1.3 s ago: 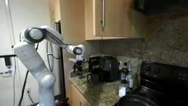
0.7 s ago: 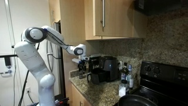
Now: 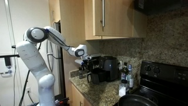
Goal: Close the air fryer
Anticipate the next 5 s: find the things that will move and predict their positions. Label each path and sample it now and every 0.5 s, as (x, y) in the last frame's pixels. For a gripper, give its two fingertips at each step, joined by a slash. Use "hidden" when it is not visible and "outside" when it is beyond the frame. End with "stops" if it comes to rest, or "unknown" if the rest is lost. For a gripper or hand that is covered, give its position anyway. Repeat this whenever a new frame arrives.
gripper: (88, 72)/(84, 70) (91, 72)/(87, 70) (90, 73)/(87, 70) (90, 74)/(87, 71) (90, 75)/(87, 71) (90, 75)/(87, 72) (90, 74)/(87, 71) (90, 74)/(87, 71) (90, 75)/(87, 72) (91, 77)/(89, 75) (93, 76)/(92, 75)

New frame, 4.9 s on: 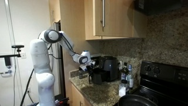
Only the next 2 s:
black air fryer basket: (100, 76) (102, 75) (104, 75) (105, 75) (107, 74)
gripper: (92, 76)/(90, 75) (95, 74)/(94, 73) (97, 73)/(96, 73) (98, 73)/(97, 73) (101, 73)/(99, 72)

